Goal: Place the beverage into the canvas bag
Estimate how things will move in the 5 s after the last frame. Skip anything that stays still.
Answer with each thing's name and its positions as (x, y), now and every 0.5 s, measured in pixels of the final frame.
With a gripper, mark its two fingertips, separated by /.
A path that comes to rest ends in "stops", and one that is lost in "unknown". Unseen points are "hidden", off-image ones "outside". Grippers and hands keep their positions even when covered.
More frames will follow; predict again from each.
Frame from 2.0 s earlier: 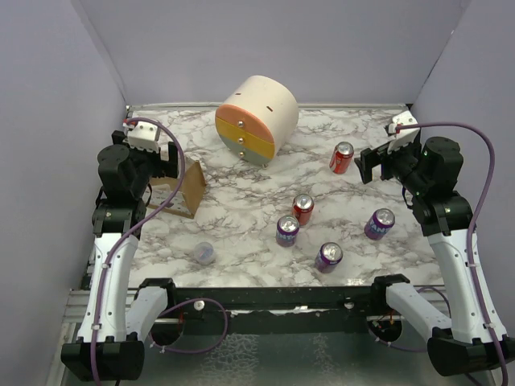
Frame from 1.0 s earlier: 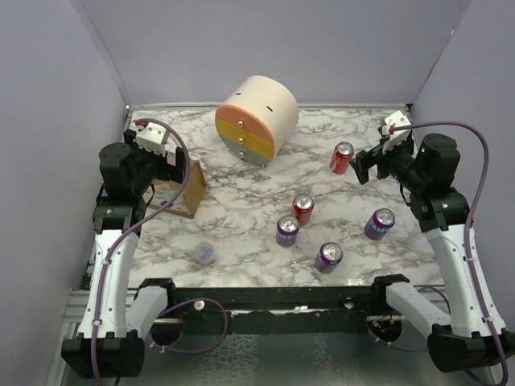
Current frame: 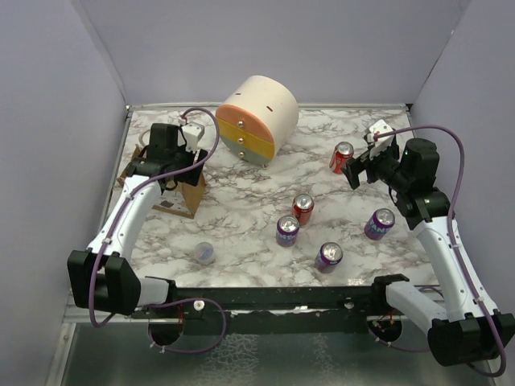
canvas bag with white handles: (164, 180) (168, 181) (193, 184) (237, 187) (245, 190) (245, 190) (245, 190) (246, 191) (249, 194) (249, 198) (249, 199)
red soda can: (303, 209) (303, 209) (303, 209) (303, 209) (303, 209) (303, 209) (303, 207) (297, 184) (280, 176) (256, 182) (245, 187)
robot's left gripper: (177, 167)/(198, 175) (184, 179)/(192, 182) (221, 188)/(225, 189) (265, 196)/(276, 203) (266, 173)/(281, 192) (204, 143)/(228, 158) (194, 156)/(218, 166) (206, 163)/(219, 170) (217, 174)/(220, 175) (221, 187)/(223, 188) (216, 186)/(221, 188)
robot's right gripper: (342, 166)/(368, 147) (341, 167)/(367, 148) (334, 178)/(355, 155) (321, 202)/(332, 176) (307, 220)/(315, 194) (298, 217)/(305, 194) (297, 210)/(303, 193) (295, 178)/(303, 160) (278, 174)/(282, 154) (255, 185)/(256, 164) (240, 196)/(240, 176)

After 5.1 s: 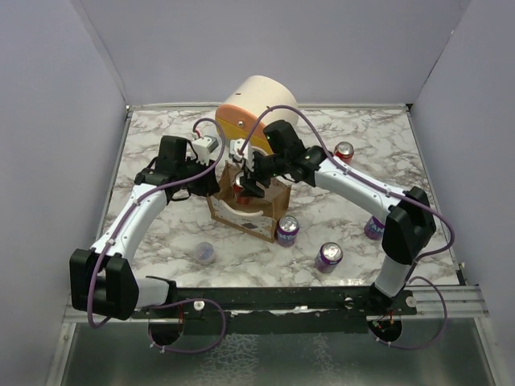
robot's right gripper: (238, 194)/(240, 174) (235, 194)/(239, 174) (234, 192)/(240, 174) (233, 196)/(240, 179) (231, 195)/(238, 179) (228, 195)/(237, 174) (230, 194)/(239, 171) (234, 191)/(242, 165) (253, 177)/(261, 147) (287, 213)/(289, 182) (295, 241)/(294, 212)

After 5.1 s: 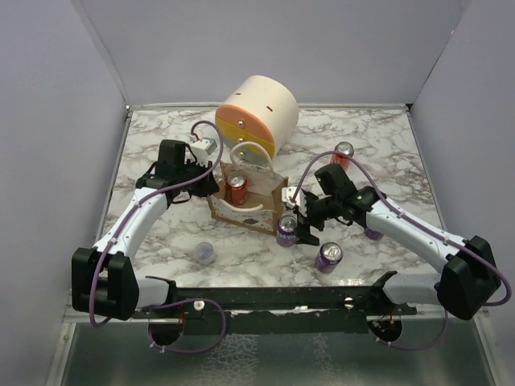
purple soda can: (287, 231) (287, 231) (290, 224) (284, 194) (267, 171) (258, 177) (257, 182) (258, 186) (258, 188) stops
robot's right gripper: (294, 242)/(293, 213) (287, 238)/(287, 216) (290, 236)/(290, 217) (288, 195)/(290, 172) (265, 178)/(268, 157) (253, 184)/(257, 164) (255, 189)/(259, 170) (255, 192)/(260, 175) (254, 194)/(260, 178) (254, 196)/(260, 181) (255, 197)/(262, 181)

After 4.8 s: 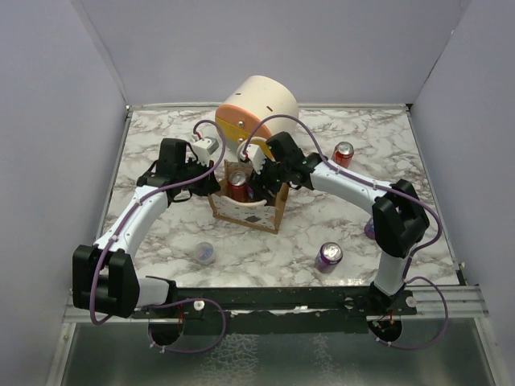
robot's left gripper: (220, 187)/(220, 187) (220, 187)/(220, 187) (220, 187)/(220, 187) (219, 187)/(220, 187) (219, 187)/(220, 188) (219, 188)/(219, 189) (216, 184)/(222, 187) (209, 170)/(223, 179) stops
robot's right gripper: (255, 197)/(262, 181) (255, 196)/(262, 181) (255, 196)/(262, 181) (254, 195)/(262, 177) (253, 192)/(261, 174) (252, 190)/(259, 170) (254, 184)/(261, 162) (265, 187)/(271, 163) (297, 226)/(297, 197) (323, 257)/(322, 226) (331, 268)/(329, 243)

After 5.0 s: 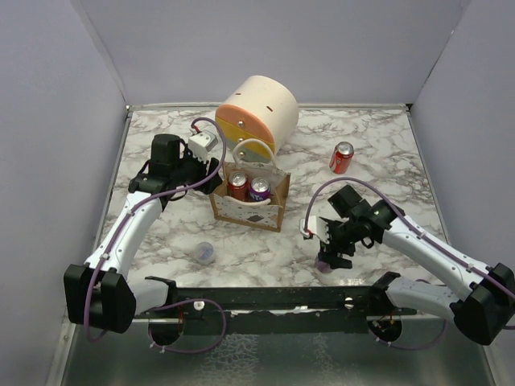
purple soda can: (328, 257) (321, 249) (305, 210) (284, 178) (268, 174) (254, 177) (244, 182) (241, 188) (240, 192) hidden hidden
robot's left gripper: (208, 171)/(222, 180) (207, 170)/(221, 180) (215, 172)/(226, 185) (219, 183)/(226, 199) (237, 197)/(239, 210) (237, 215)/(237, 217) (237, 220)/(237, 222) stops
robot's right gripper: (330, 266)/(329, 244) (323, 256)/(323, 236) (309, 220)/(312, 198) (287, 187)/(292, 165) (272, 185)/(277, 165) (258, 187)/(262, 168) (243, 195)/(247, 178) (242, 205)/(246, 188) (238, 211)/(243, 193) stops

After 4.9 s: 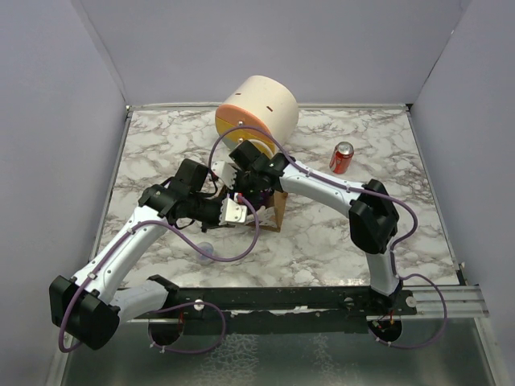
robot's right gripper: (237, 214)/(241, 196) (237, 215)/(241, 197) (236, 215)/(239, 197) (236, 215)/(239, 197) (234, 217)/(238, 197) (233, 218)/(237, 196) (233, 215)/(237, 192) (231, 205)/(235, 183) (233, 197)/(238, 178) (235, 198)/(240, 179) (240, 201)/(244, 181)

